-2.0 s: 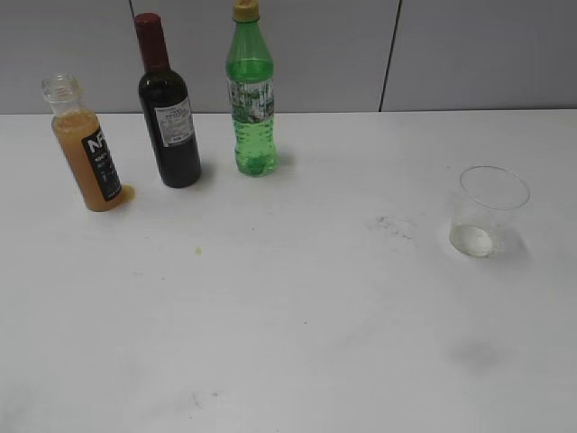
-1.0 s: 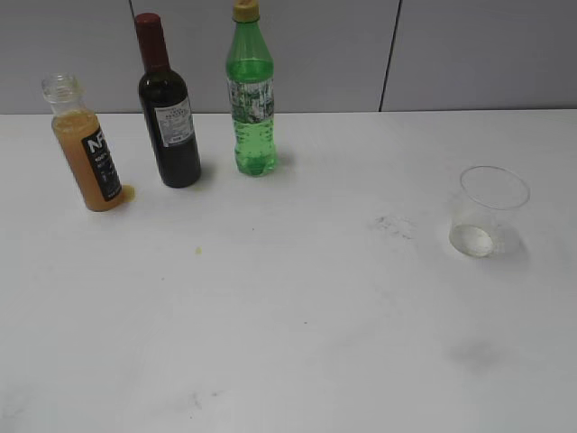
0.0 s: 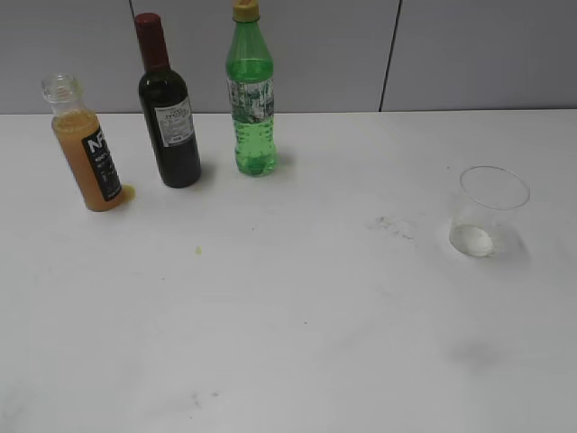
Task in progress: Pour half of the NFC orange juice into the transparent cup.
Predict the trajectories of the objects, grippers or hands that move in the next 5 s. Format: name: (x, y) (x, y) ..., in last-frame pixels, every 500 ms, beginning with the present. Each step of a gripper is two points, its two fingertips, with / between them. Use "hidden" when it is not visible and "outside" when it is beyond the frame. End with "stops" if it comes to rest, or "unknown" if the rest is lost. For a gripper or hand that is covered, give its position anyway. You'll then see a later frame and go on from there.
transparent cup: (486, 211) (486, 211) (486, 211) (486, 211) (486, 211) (486, 211) (486, 211) (486, 210) (487, 207) (485, 200) (486, 199)
robot's right gripper: outside outside outside (564, 183)/outside (509, 207)/(568, 192) (490, 253)/(544, 242) (473, 253)/(522, 241) (461, 244)/(505, 234) (455, 225)/(497, 214) (450, 212)/(490, 202) (448, 221)/(485, 212)

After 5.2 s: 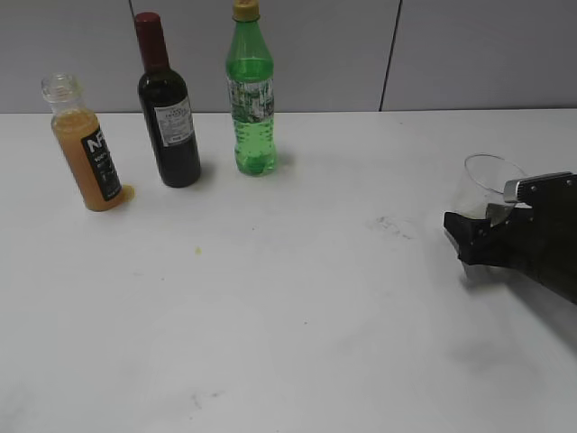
transparent cup: (486, 198) (387, 198) (289, 198) (233, 211) (231, 233) stops
robot's right gripper: (448, 221)/(482, 213) (423, 216)/(453, 198) (299, 218)/(317, 184) (209, 245)/(225, 210) (219, 266)/(239, 226) (256, 281)/(270, 235) (363, 189)/(388, 150) (522, 118)/outside outside outside outside

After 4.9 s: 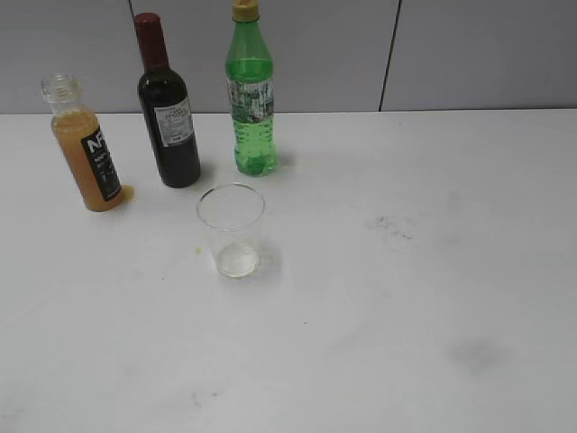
NFC orange juice bottle: (85, 148) (85, 148) (85, 148) (85, 148) (85, 148) (85, 148) (85, 148) (86, 147) (85, 144) (73, 143) (73, 142)
robot's left gripper: outside outside outside outside outside/(40, 108) (24, 141)/(75, 141) (56, 180)/(102, 183) (70, 163)/(115, 165) (78, 146)/(121, 146) (77, 150)/(110, 151) (34, 114)/(75, 125)

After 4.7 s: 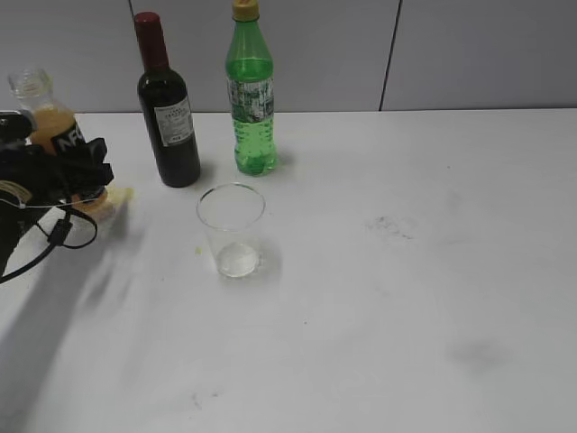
NFC orange juice bottle: (63, 143) (80, 141) (97, 139) (109, 146) (121, 153) (130, 157) (130, 153) (129, 150) (130, 158) (100, 161) (103, 159)
robot's left gripper: (60, 143)/(96, 143) (33, 98)/(74, 117) (96, 125)/(127, 158) (121, 145)/(146, 180) (131, 148)/(152, 184) (134, 152)/(153, 188) (133, 145)/(153, 182) (132, 145)/(153, 181) (134, 149)/(153, 187) (108, 158)/(126, 195) (90, 136)/(106, 177)

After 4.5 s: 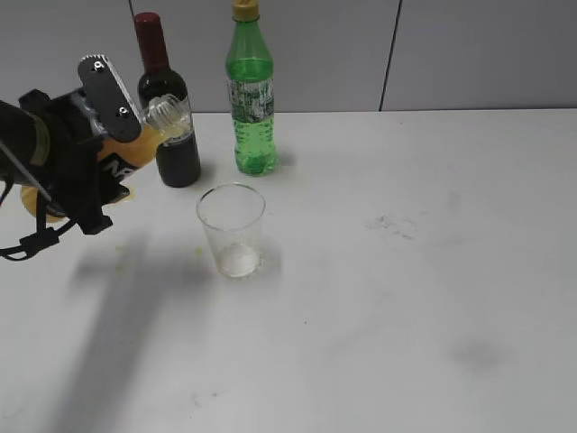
NFC orange juice bottle: (99, 161) (103, 159) (108, 157) (112, 154) (111, 151) stops
robot's left gripper: (105, 157)/(123, 194) (89, 135)/(105, 176) (101, 149)/(114, 190) (95, 137)/(105, 180) (92, 129)/(102, 172) stops

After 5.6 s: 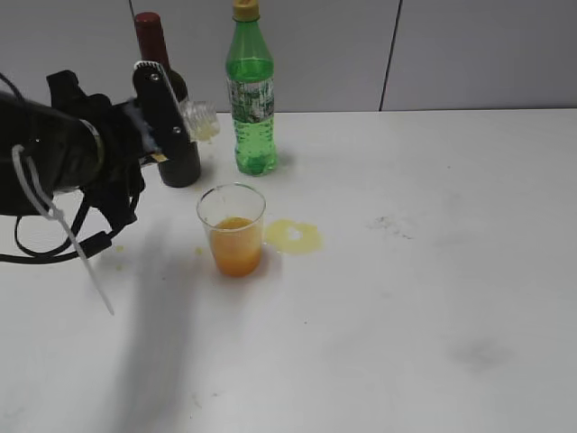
NFC orange juice bottle: (124, 147) (108, 106) (76, 67) (36, 47) (41, 55) (74, 76) (88, 103) (93, 121) stops
robot's left gripper: (111, 134)/(127, 176) (121, 120)/(149, 154) (78, 55)/(115, 83) (29, 42)/(70, 55) (44, 60)/(82, 65) (81, 70)/(114, 73) (88, 113)/(120, 116) (91, 120)/(122, 124) (90, 118)/(128, 124) (53, 45)/(102, 53) outside

